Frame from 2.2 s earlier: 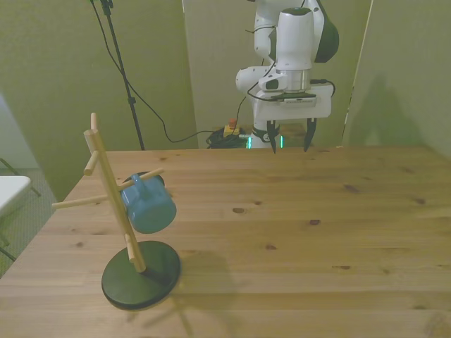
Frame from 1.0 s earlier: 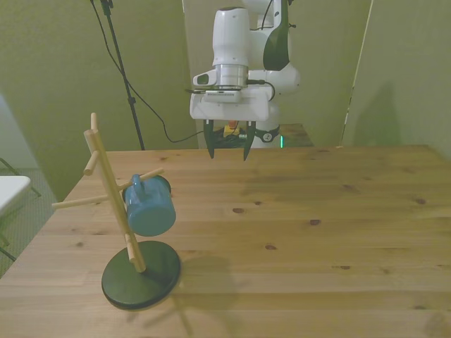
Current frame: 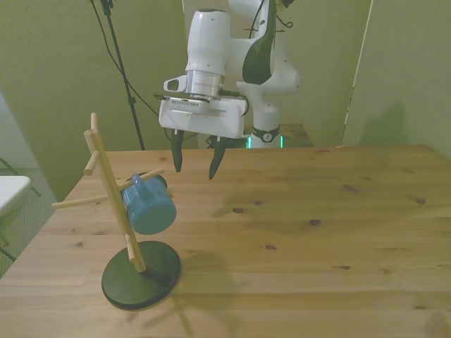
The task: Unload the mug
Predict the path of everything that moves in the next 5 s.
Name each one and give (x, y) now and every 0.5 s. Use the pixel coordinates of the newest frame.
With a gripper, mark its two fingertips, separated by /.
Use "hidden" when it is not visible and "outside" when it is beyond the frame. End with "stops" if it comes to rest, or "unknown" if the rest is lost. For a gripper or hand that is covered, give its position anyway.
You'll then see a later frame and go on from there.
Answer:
blue enamel mug: (149, 204) (149, 205) (149, 204) (150, 205) (149, 205) (149, 205) (149, 202) (147, 198) (144, 193) (154, 189) (158, 183)
gripper: (181, 170)/(211, 177) (164, 175)/(194, 182) (165, 184)/(200, 189) (154, 187)/(192, 191) (148, 208)/(189, 211) (147, 210)/(188, 213) (156, 211)/(180, 213) (166, 212)/(170, 212) (167, 206)/(167, 206) (177, 198)/(177, 198) (182, 194)/(182, 194)

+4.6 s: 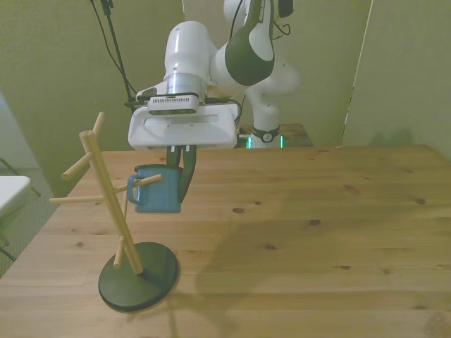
blue enamel mug: (156, 189) (159, 181) (168, 183) (181, 187) (212, 192) (230, 184) (234, 170) (237, 186) (234, 193) stops
gripper: (180, 198)/(180, 198) (182, 191)/(182, 191) (189, 195)/(189, 195) (203, 197)/(203, 197) (239, 203)/(239, 203) (251, 190)/(251, 190) (251, 177)/(251, 178) (256, 185)/(256, 185) (248, 202)/(248, 202) (248, 202)/(249, 202) (241, 197)/(257, 199)

